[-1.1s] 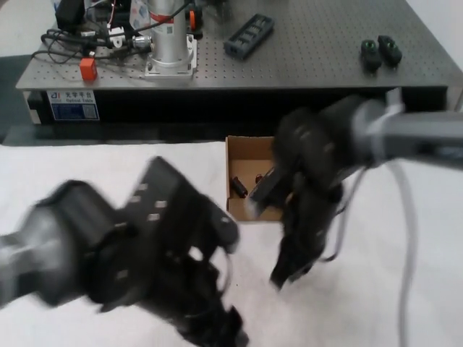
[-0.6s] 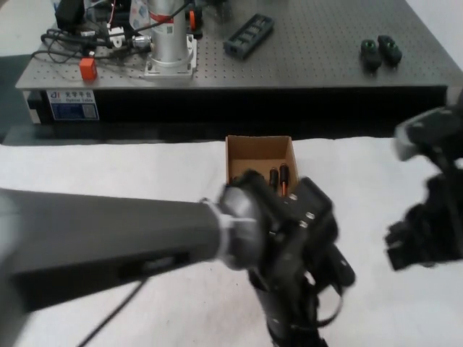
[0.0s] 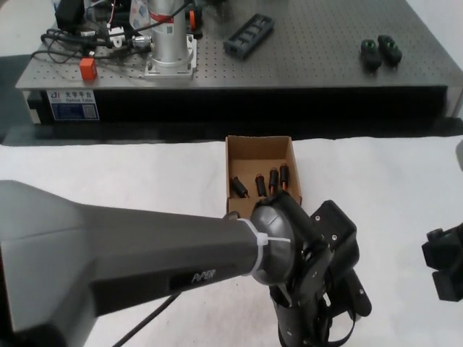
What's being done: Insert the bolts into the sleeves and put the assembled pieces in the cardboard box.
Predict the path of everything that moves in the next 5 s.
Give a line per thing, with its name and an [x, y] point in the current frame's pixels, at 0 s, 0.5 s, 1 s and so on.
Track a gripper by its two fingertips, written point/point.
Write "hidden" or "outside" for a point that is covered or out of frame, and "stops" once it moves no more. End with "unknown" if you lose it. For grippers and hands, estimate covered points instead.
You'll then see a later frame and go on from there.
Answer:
copper-colored bolt: hidden [292, 165] [292, 170] [294, 185] [296, 205] [290, 198] [273, 166] [275, 182] stops
black sleeve: [438, 244] [400, 287] [325, 281] hidden hidden hidden [273, 159] [274, 177] stops
left gripper: outside [313, 176]/[303, 154] [307, 167]/[299, 157] [307, 168]/[299, 167] [313, 182]/[305, 180] [267, 227]/[259, 205] [153, 318]/[146, 261] [102, 346]/[94, 326] [86, 346]/[79, 342] outside outside
right gripper: [426, 256]/[432, 245] [389, 298]/[394, 289] [315, 292]/[319, 283] [285, 255]/[287, 246] [288, 228]/[290, 219] [279, 193]/[284, 185] [253, 160]/[267, 153] [247, 167]/[269, 165] [307, 235]/[319, 215] outside outside

